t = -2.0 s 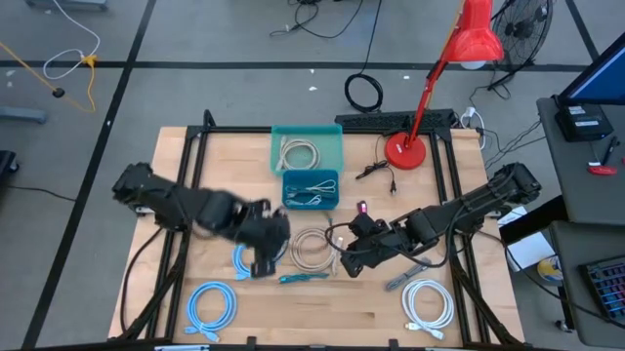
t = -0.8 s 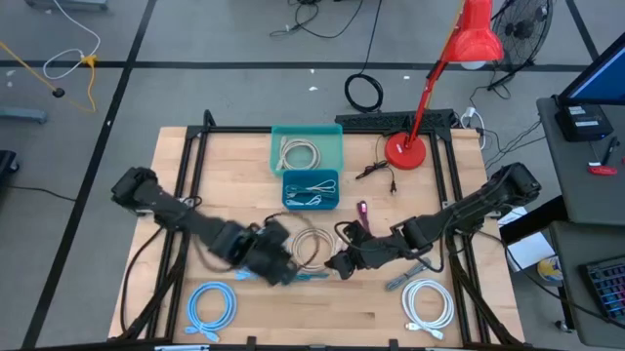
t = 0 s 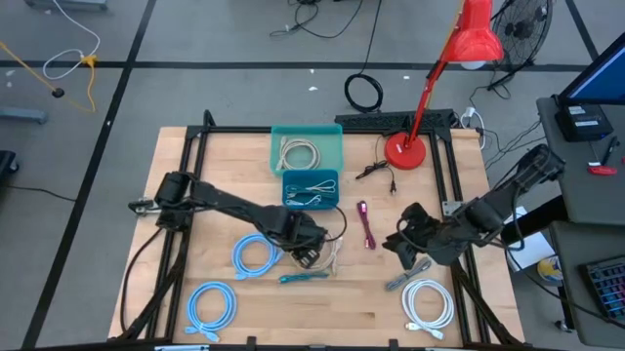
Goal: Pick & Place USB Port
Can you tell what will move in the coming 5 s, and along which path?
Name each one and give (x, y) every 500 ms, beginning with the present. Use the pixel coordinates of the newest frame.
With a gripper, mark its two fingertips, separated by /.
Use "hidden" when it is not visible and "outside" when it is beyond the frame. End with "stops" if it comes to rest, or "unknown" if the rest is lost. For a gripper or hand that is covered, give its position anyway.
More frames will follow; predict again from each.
coiled beige cable: (314, 250) (314, 250) (314, 250) (313, 257) (318, 224) (308, 173) (306, 152) (315, 145) (322, 141) (325, 143) (316, 145)
bundled teal cable: (304, 277) (304, 277) (304, 277) (290, 281) (280, 284) stops
robot's left gripper: (294, 244)/(300, 251) (296, 231)/(308, 240) (291, 234)/(304, 245) (292, 244)/(294, 246) (309, 231)/(311, 232) (282, 164)/(284, 165) (283, 150)/(284, 150) (297, 142)/(299, 142) (303, 141)/(304, 142) (301, 139)/(303, 139) (297, 139)/(298, 139)
robot's right gripper: (383, 245)/(387, 240) (383, 245)/(387, 240) (382, 244)/(386, 238) (381, 244)/(385, 239) (379, 243)/(382, 237) (377, 243)/(380, 237) (374, 235)/(377, 230) (368, 237)/(371, 233) (363, 239)/(366, 235) stops

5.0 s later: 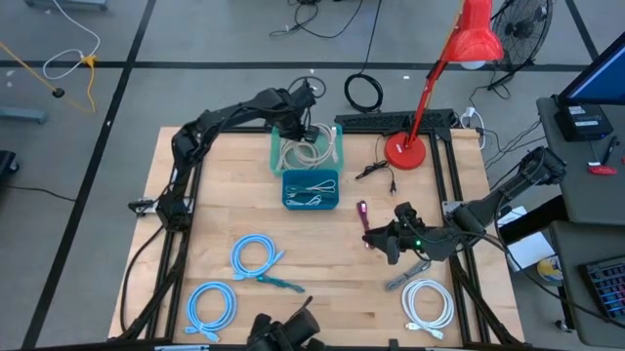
robot's left gripper: (297, 139)/(298, 139) (299, 145)/(300, 145) (297, 143)/(303, 145) (306, 128)/(313, 131) (301, 145)/(306, 151) (273, 197)/(281, 203) (258, 244)/(267, 250) (255, 264)/(262, 270) (273, 263)/(279, 270) (286, 261)/(292, 269) (285, 260)/(289, 269)
robot's right gripper: (363, 237)/(365, 233) (363, 237)/(365, 233) (363, 237)/(365, 233) (363, 236)/(365, 232) (365, 230)/(367, 226) (368, 242)/(369, 236) (373, 255)/(373, 249) (375, 258)/(374, 251) (375, 258)/(374, 251) (395, 237)/(400, 233) (399, 267)/(399, 259)

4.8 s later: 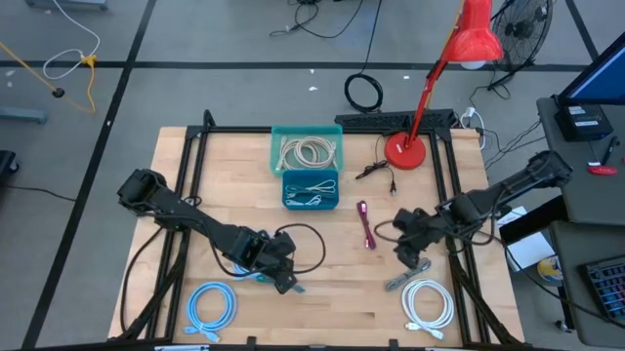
bundled gray cable: (408, 274) (408, 274) (408, 274) (411, 277) (396, 266) (367, 247) (352, 205) (339, 170) (320, 184) (313, 190) (313, 190)
robot's left gripper: (285, 261)/(290, 269) (285, 259)/(287, 269) (280, 261)/(282, 271) (277, 261)/(279, 271) (278, 259)/(281, 268) (277, 258)/(280, 268) (277, 258)/(280, 267) (282, 240)/(288, 248) (281, 203)/(288, 209) (273, 190)/(280, 196) (272, 193)/(279, 199)
robot's right gripper: (394, 251)/(397, 244) (400, 289)/(398, 282) (403, 287)/(402, 283) (407, 273)/(407, 271) (388, 260)/(388, 259) (358, 242)/(358, 242) (334, 188)/(334, 188) (330, 162)/(330, 162) (308, 178)/(308, 178) (307, 189)/(307, 189) (309, 190)/(309, 190)

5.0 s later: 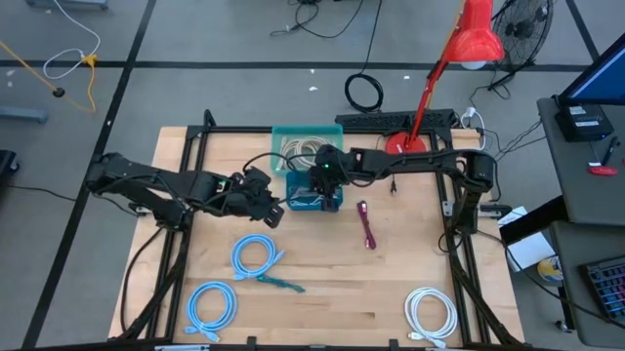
robot's left gripper: (272, 193)/(279, 199) (271, 193)/(278, 199) (266, 197)/(273, 203) (266, 196)/(273, 202) (266, 193)/(273, 199) (267, 198)/(273, 205) (267, 207)/(271, 216) (265, 212)/(269, 221) (236, 222)/(239, 231) (255, 234)/(257, 243) (252, 234)/(254, 243)
robot's right gripper: (309, 190)/(309, 190) (308, 193)/(308, 193) (307, 197)/(307, 196) (306, 200)/(307, 194) (295, 176)/(296, 169) (298, 194)/(299, 189) (335, 234)/(340, 230) (363, 227)/(374, 223) (346, 237)/(358, 233) (339, 237)/(351, 233) (336, 234)/(347, 230)

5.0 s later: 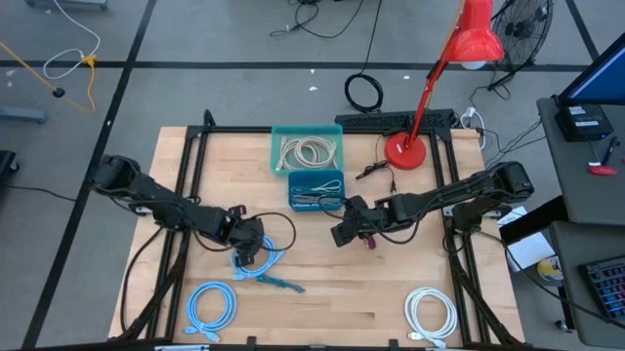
coiled light blue cable: (255, 256) (255, 260) (253, 233) (282, 173) (304, 154) (308, 146) (314, 143) (319, 147) stops
robot's left gripper: (252, 234)/(254, 243) (250, 237)/(251, 243) (248, 219)/(249, 221) (273, 157)/(274, 158) (297, 134)/(298, 136) (302, 128)/(303, 130) (308, 125)/(309, 127) (314, 134)/(315, 136) (309, 136)/(310, 138) (303, 129)/(304, 131) (308, 142)/(309, 143)
robot's right gripper: (336, 234)/(347, 230) (330, 233)/(341, 228) (328, 233)/(339, 229) (323, 235)/(333, 230) (343, 204)/(352, 197) (352, 191)/(362, 184) stops

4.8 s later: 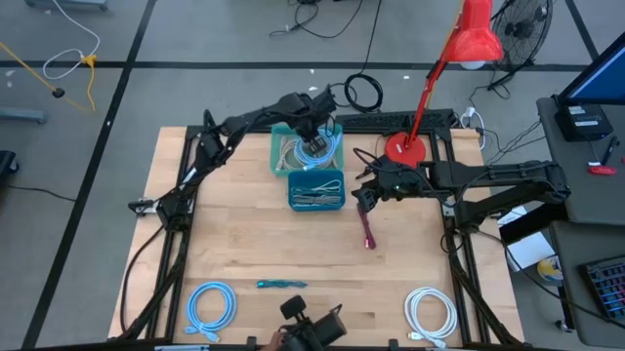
robot's left gripper: (308, 135)/(309, 136) (309, 136)/(313, 143) (307, 115)/(312, 126) (302, 113)/(310, 124) (301, 172)/(305, 185) (297, 240)/(298, 251) (286, 273)/(286, 280) (280, 276)/(281, 283) (279, 278)/(280, 285) (249, 291)/(250, 297) (212, 287)/(215, 292)
robot's right gripper: (352, 192)/(362, 185) (352, 192)/(362, 186) (351, 191)/(361, 185) (351, 192)/(361, 185) (351, 198)/(360, 190) (348, 209)/(356, 202) (339, 253)/(341, 240) (379, 315)/(381, 302) (423, 299)/(431, 286) (417, 293)/(426, 281) (398, 281)/(407, 270)

